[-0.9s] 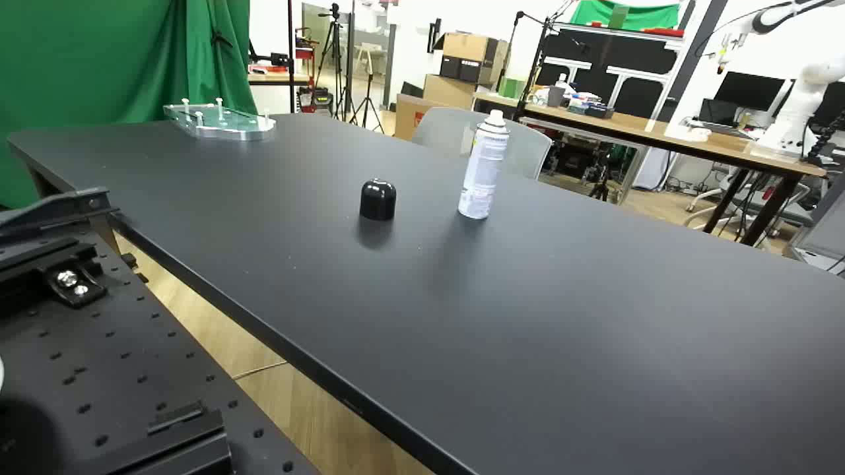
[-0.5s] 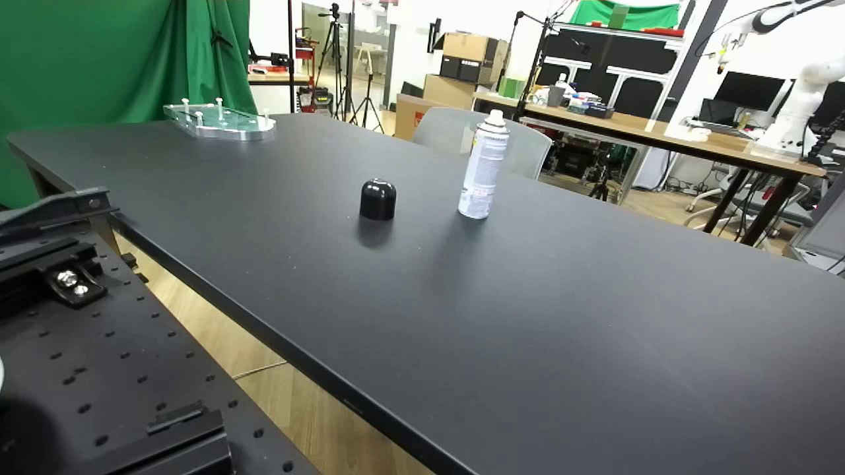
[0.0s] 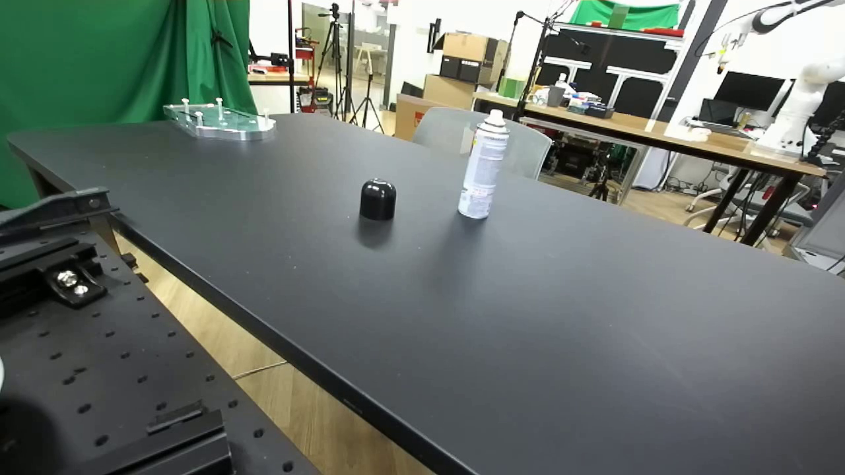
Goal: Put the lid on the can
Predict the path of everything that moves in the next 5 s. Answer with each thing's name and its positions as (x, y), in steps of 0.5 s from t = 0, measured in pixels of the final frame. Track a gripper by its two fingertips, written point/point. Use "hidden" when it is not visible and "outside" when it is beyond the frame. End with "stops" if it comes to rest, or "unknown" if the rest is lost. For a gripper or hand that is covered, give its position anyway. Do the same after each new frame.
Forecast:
black plastic lid: (378, 199) (378, 199) (378, 199) (378, 199) (378, 199) (378, 199) (378, 199) (378, 199) (378, 192) (403, 142) (442, 89)
black Robotiq gripper: outside (426, 12)/(526, 25) (390, 68)/(470, 83) (376, 99)/(447, 116) (361, 128)/(429, 143) (353, 154)/(414, 168) (356, 174)/(407, 184) (358, 193)/(400, 200) (360, 192)/(396, 198) (386, 144)/(421, 148) (423, 90)/(461, 94)

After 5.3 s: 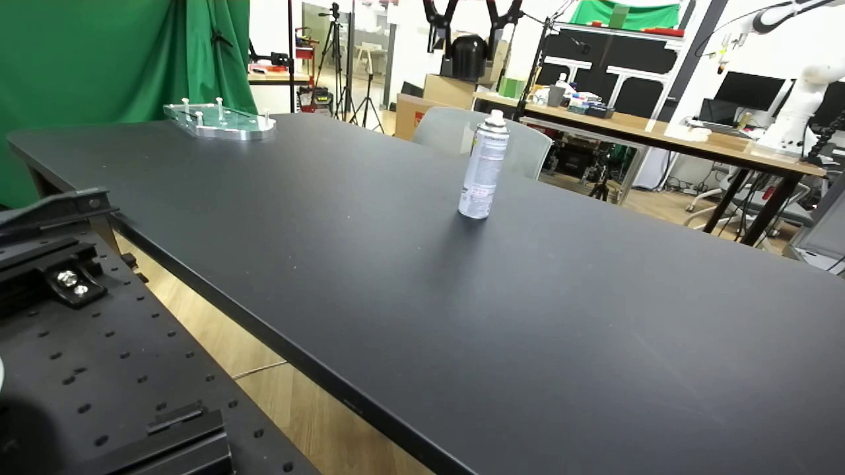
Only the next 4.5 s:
black plastic lid: (469, 57) (487, 61) (496, 76) (500, 97) (502, 105) (502, 105) (499, 109) stops
black Robotiq gripper: (449, 57)/(488, 61) (467, 60)/(506, 65) (476, 74)/(515, 80) (481, 95)/(519, 101) (483, 103)/(521, 109) (483, 104)/(521, 111) (480, 106)/(519, 113) (472, 105)/(527, 112) (465, 91)/(529, 100) (462, 82)/(529, 92)

